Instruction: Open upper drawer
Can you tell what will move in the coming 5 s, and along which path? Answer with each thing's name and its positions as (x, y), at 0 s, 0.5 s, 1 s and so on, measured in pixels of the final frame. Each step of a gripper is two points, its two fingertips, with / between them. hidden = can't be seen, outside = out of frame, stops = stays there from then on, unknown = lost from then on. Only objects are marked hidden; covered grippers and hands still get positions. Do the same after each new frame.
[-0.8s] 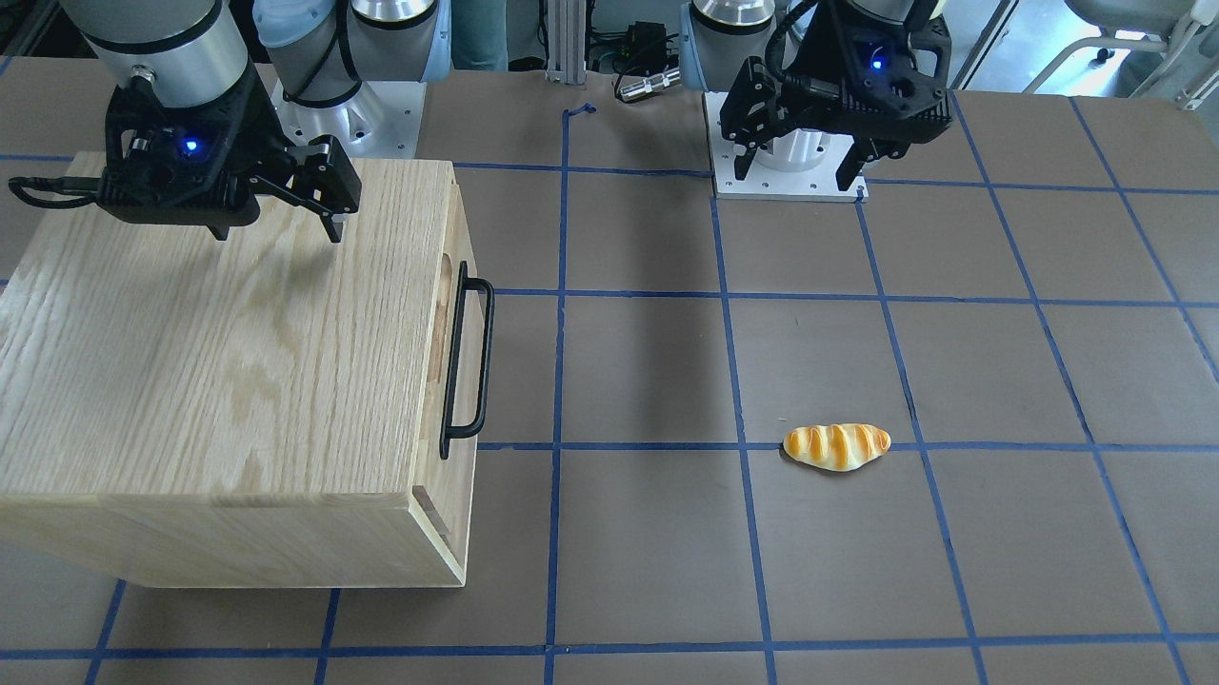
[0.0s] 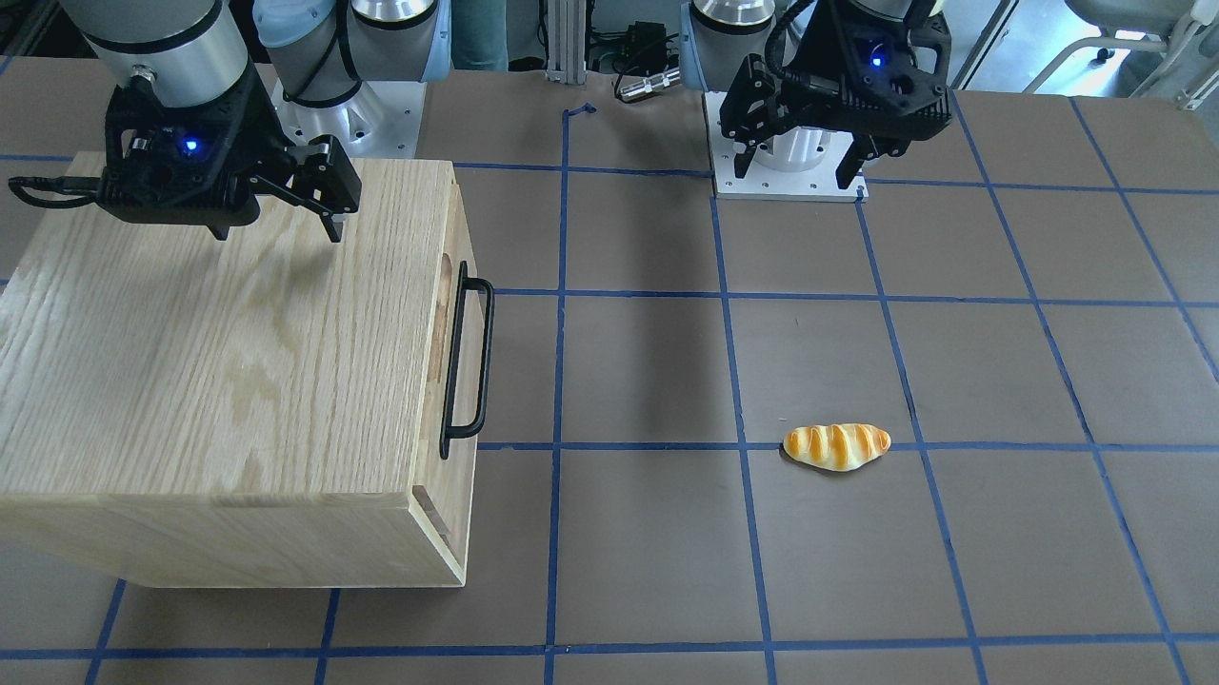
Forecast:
wooden upper drawer with black handle: (320, 362) (320, 362) (320, 362) (320, 362) (320, 362) (320, 362) (320, 362) (376, 362) (450, 362) (504, 362) (521, 362)
robot's left gripper: (835, 184)/(741, 174) (835, 184)/(741, 174) (834, 186)/(740, 177) (794, 231)/(701, 220) (646, 325)/(555, 316) (571, 375)/(482, 365) (558, 394)/(470, 382) (614, 412)/(527, 399) (691, 424)/(609, 414) (756, 423)/(676, 415) (793, 390)/(712, 384)

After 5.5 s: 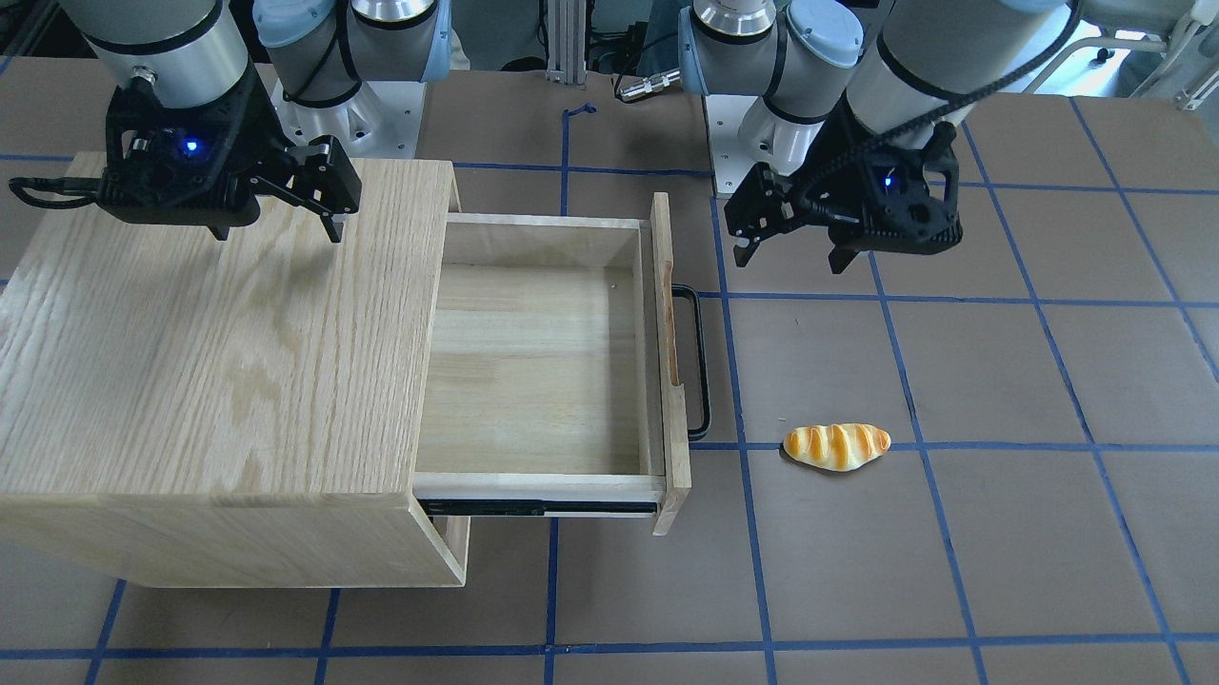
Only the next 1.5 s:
robot's left gripper: (832, 258)/(744, 254) (862, 196)/(770, 196) (873, 219)/(779, 220) (871, 235)/(777, 236)

